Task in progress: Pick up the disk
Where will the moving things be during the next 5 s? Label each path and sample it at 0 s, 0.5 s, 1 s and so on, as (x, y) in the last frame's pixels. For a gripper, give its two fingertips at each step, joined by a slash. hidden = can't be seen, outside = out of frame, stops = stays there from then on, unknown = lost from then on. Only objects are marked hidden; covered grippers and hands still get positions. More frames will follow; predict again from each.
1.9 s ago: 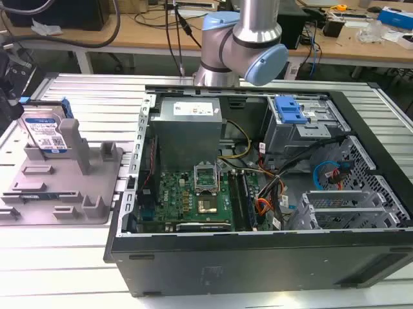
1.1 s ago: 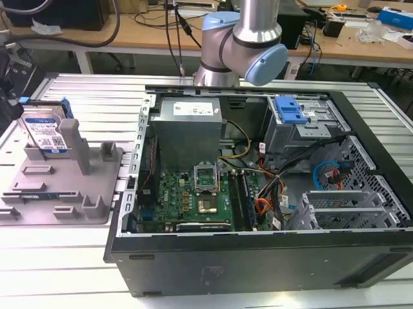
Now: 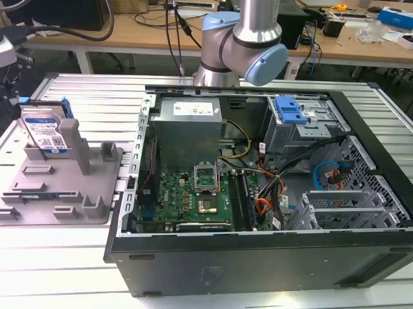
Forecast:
gripper: (17, 118)/(28, 104) (16, 119)/(28, 104) (16, 119)/(27, 104) (16, 120)/(27, 105) (16, 120)/(27, 105) (16, 120)/(26, 107) (14, 122)/(25, 108) (12, 124)/(24, 108) (10, 125)/(22, 108) (7, 127)/(21, 108) (7, 127)/(21, 108)

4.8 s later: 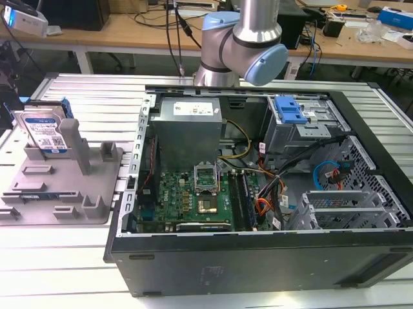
gripper: (7, 127)/(21, 108) (7, 128)/(21, 109) (8, 129)/(22, 109) (11, 124)/(24, 105) (14, 119)/(28, 101) (19, 110)/(32, 93) (19, 104)/(32, 88) (13, 102)/(26, 87) stops

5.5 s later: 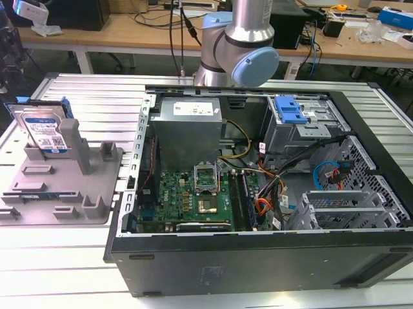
gripper: (12, 102)/(25, 87) (13, 103)/(27, 88) (15, 104)/(28, 90) (16, 106)/(29, 92) (18, 109)/(30, 95) (20, 112)/(31, 98) (21, 115)/(33, 101) (23, 117)/(34, 103) (23, 119)/(34, 105) (24, 121)/(34, 108) (26, 120)/(33, 109)

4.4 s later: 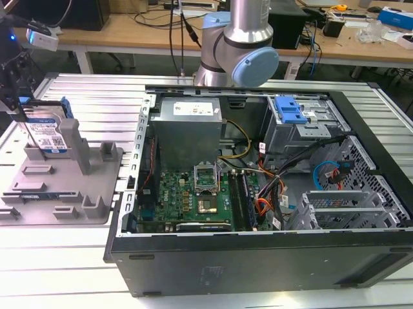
hard disk in blue caddy: (46, 129) (46, 129) (46, 129) (46, 129) (46, 129) (46, 129) (46, 129) (46, 129) (45, 127) (45, 125) (41, 116)
gripper: (24, 121)/(34, 108) (25, 121)/(33, 109) (26, 120)/(33, 109) (26, 120)/(33, 109) (26, 120)/(33, 109) (26, 121)/(33, 110) (27, 121)/(32, 111) (28, 120)/(32, 112) (27, 119)/(31, 110) (26, 117)/(30, 109) (21, 107)/(25, 98)

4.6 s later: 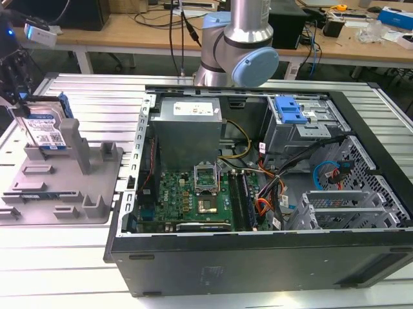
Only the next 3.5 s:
hard disk in blue caddy: (45, 124) (40, 114) (35, 104) (30, 93) (22, 74) (14, 53) (11, 47) (9, 43)
gripper: (26, 117)/(30, 108) (19, 104)/(24, 96) (13, 92)/(18, 84) (6, 79)/(11, 70) (0, 67)/(5, 59) outside outside outside

